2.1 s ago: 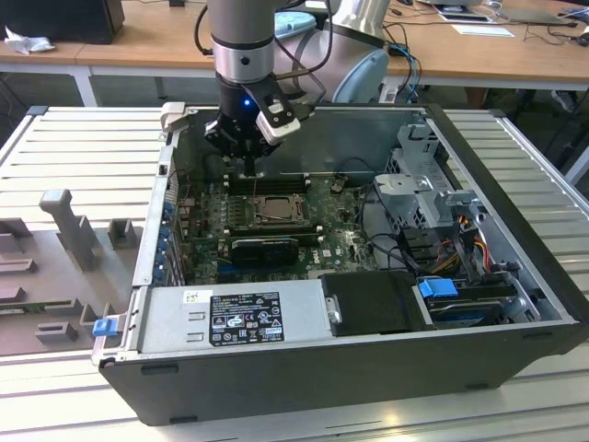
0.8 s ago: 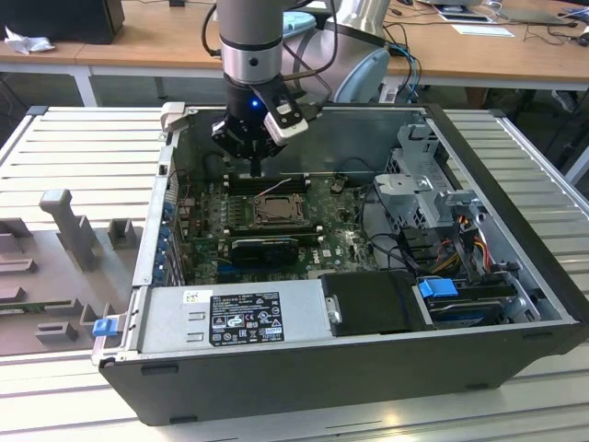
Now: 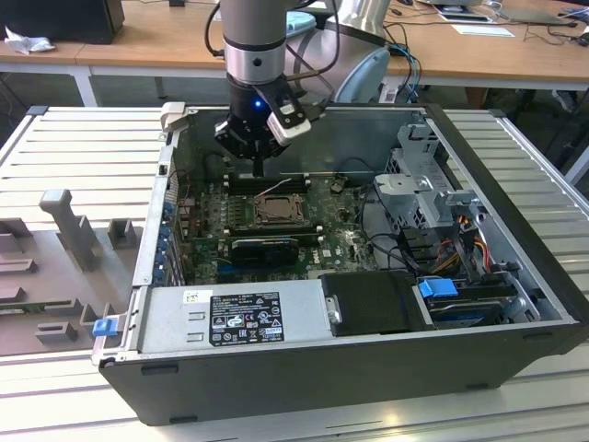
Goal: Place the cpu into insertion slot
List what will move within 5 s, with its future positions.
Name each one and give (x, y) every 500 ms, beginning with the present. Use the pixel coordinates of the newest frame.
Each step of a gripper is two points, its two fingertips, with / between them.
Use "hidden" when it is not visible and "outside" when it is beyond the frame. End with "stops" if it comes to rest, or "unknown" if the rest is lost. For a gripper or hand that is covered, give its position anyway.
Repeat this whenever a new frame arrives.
gripper: (259, 175)/(258, 175) (266, 177)/(266, 177) (267, 177)/(267, 177) (268, 178)/(267, 178) (268, 178)/(268, 178) (270, 178)/(269, 178) (271, 179)/(271, 179) (275, 180)/(274, 180) (277, 180)/(277, 180) (279, 181)/(278, 181) (281, 184)/(281, 184)

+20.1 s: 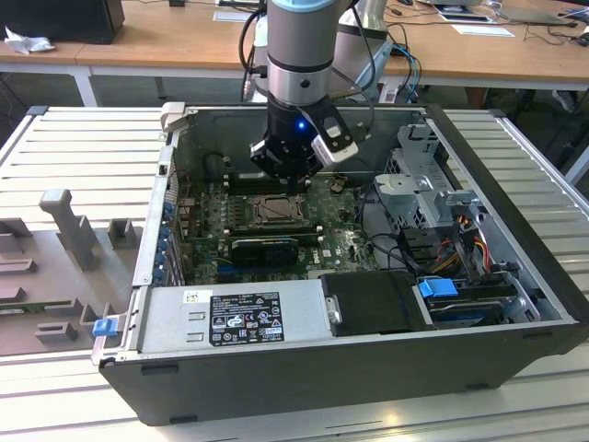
gripper: (292, 194)/(291, 194) (292, 196)/(292, 196) (293, 203)/(293, 203) (294, 207)/(293, 207) (294, 209)/(294, 209) (293, 213)/(293, 213) (283, 213)/(282, 213) (277, 214)/(277, 214) stops

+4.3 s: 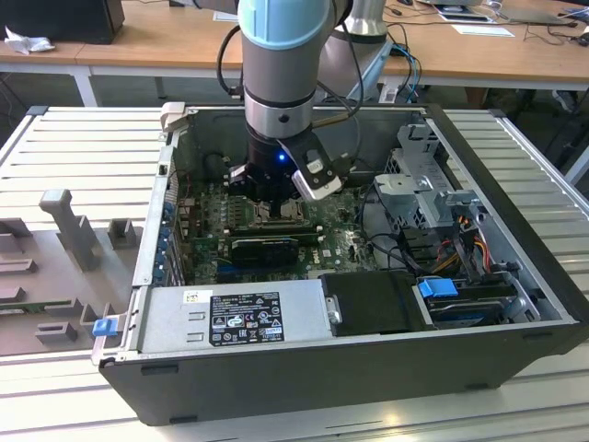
gripper: (276, 214)/(275, 214) (276, 214)/(275, 214) (275, 215)/(275, 215) (274, 217)/(274, 217) (271, 219)/(271, 219) (271, 220)/(270, 220) stops

